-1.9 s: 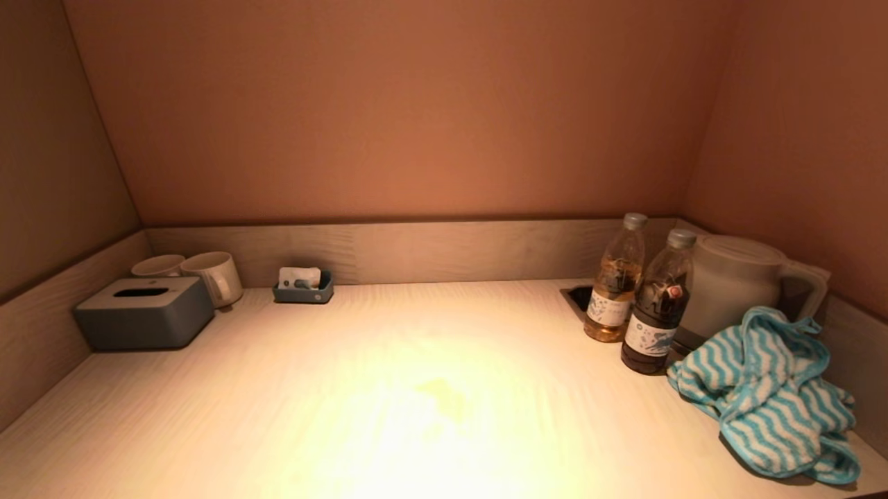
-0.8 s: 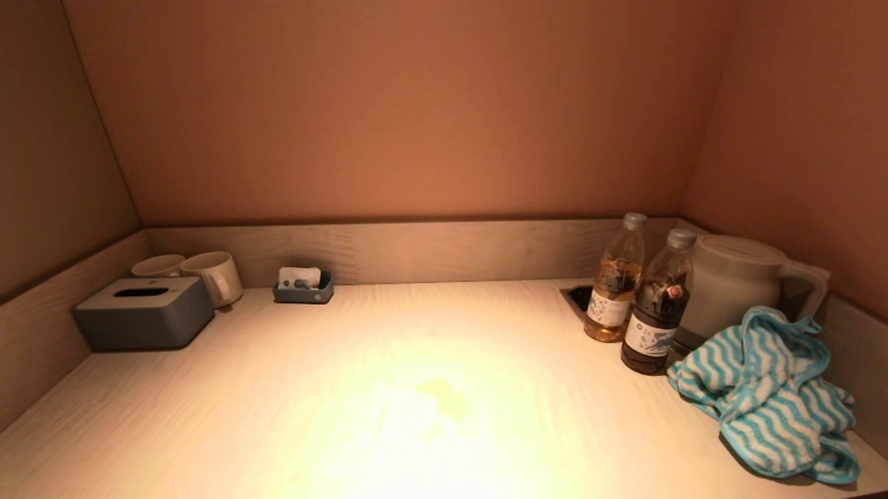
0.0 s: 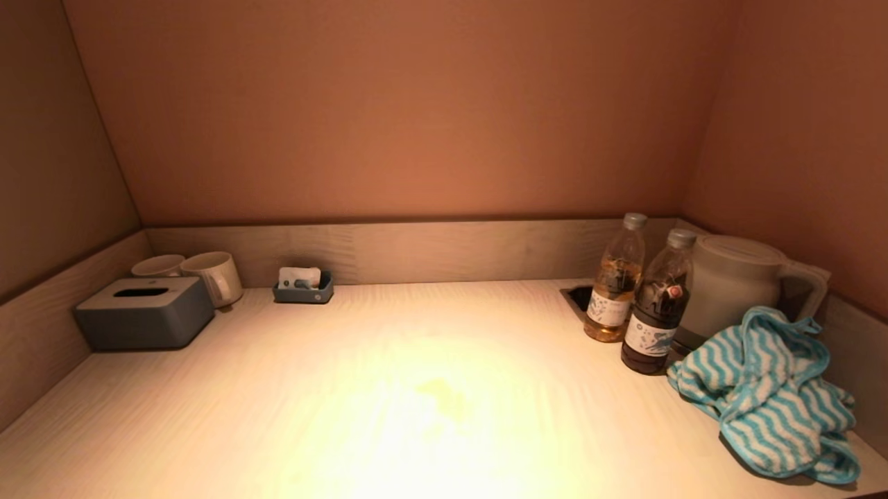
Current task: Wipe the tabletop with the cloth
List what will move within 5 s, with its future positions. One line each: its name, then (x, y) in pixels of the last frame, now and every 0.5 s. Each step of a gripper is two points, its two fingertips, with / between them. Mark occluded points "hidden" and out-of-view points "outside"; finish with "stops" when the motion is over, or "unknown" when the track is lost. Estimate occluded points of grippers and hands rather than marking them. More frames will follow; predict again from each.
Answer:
blue and white striped cloth: (767, 396) (767, 396) (767, 396) (767, 397) (767, 398) (764, 403) (760, 408) (760, 409) (759, 414) (736, 399) (698, 369)
robot's right gripper: outside outside (838, 386)/(839, 386) (802, 345)/(810, 346) (742, 352)/(801, 361) (700, 373)/(770, 388) (690, 387)/(758, 408) (702, 409)/(744, 423) (733, 395)/(736, 396) (732, 343)/(734, 344) (693, 283)/(695, 283)

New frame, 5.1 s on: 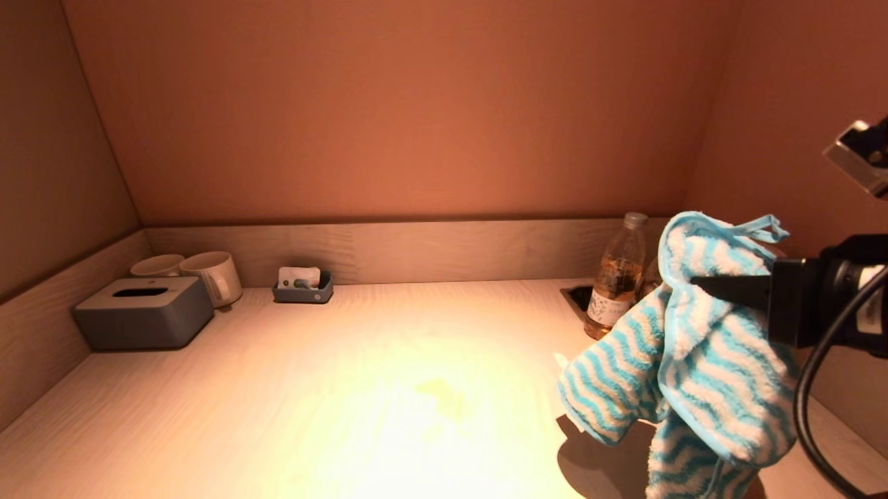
blue and white striped cloth: (692, 365) (620, 352) (548, 340) (484, 333) (461, 358) (456, 399) (455, 436) (450, 453) (462, 439) (525, 415) (535, 410)
robot's right gripper: (686, 277)/(687, 277) (616, 240)/(617, 240) (528, 230)/(530, 230) (472, 252)/(473, 251) (441, 283)/(442, 283) (424, 344)/(425, 343) (428, 420)/(429, 419) (415, 465)/(416, 464) (443, 416)/(444, 416) (519, 377)/(520, 376) (501, 440)/(502, 440)

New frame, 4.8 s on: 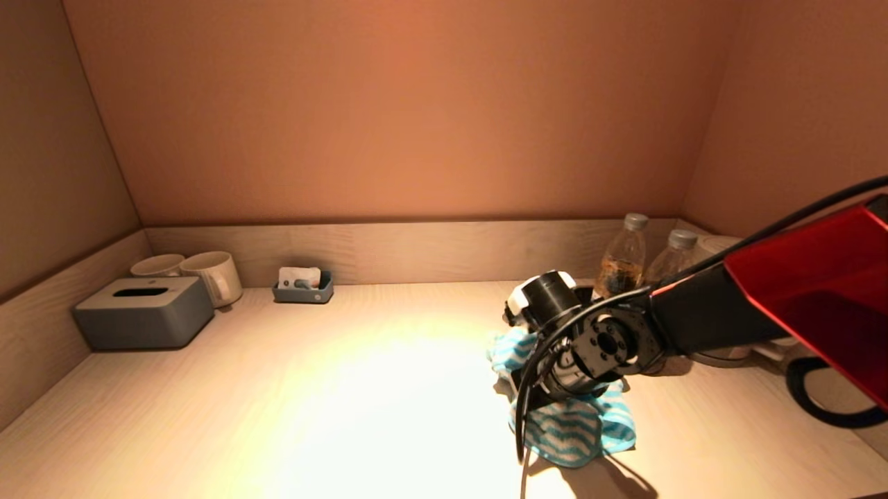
blue and white striped cloth: (563, 401) (492, 423) (422, 446) (446, 414) (537, 411) (541, 442) (457, 455) (451, 426) (502, 392) (527, 408) (523, 442)
robot's right gripper: (527, 405)/(528, 405) (443, 467)/(444, 466) (365, 436)/(366, 435) (403, 371)/(404, 370) (509, 372)/(510, 372) (494, 437)/(495, 437) (372, 457)/(373, 456) (404, 385)/(405, 384) (488, 356)/(489, 356) (522, 368)/(523, 367) (465, 404)/(466, 404)

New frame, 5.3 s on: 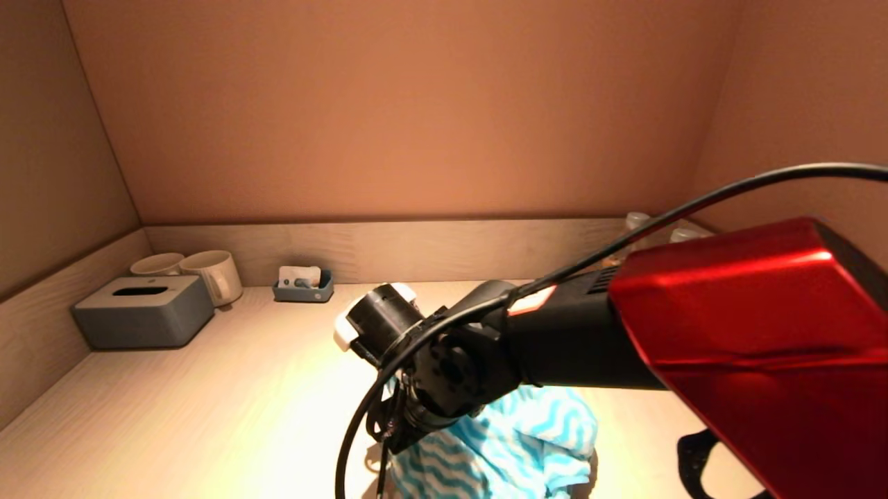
blue and white striped cloth: (486, 441) (448, 431) (493, 391) (546, 408) (579, 441) (707, 393) (785, 396) (815, 398) (812, 401) (785, 314) (786, 336)
robot's right gripper: (416, 408)/(417, 407) (394, 384)/(395, 384) (470, 343)/(471, 343) (528, 349)/(529, 349) (559, 378)/(560, 378) (698, 301)/(700, 301) (853, 272)/(855, 273) (821, 279)/(823, 279) (786, 289)/(788, 289) (789, 214)/(791, 214) (792, 246)/(794, 247)

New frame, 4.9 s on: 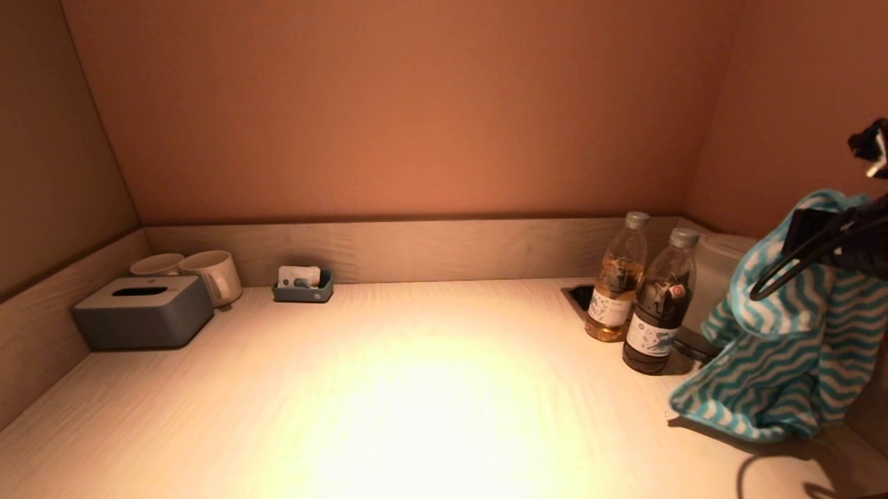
blue and white striped cloth: (787, 330) (779, 377) (775, 395) (775, 402) (777, 397) stops
robot's right gripper: (796, 231)/(797, 232) (780, 320)/(782, 320) (769, 350)/(771, 351) (762, 366)/(769, 368) (757, 341)/(814, 355) (766, 311)/(854, 323) (854, 320)/outside outside outside stops

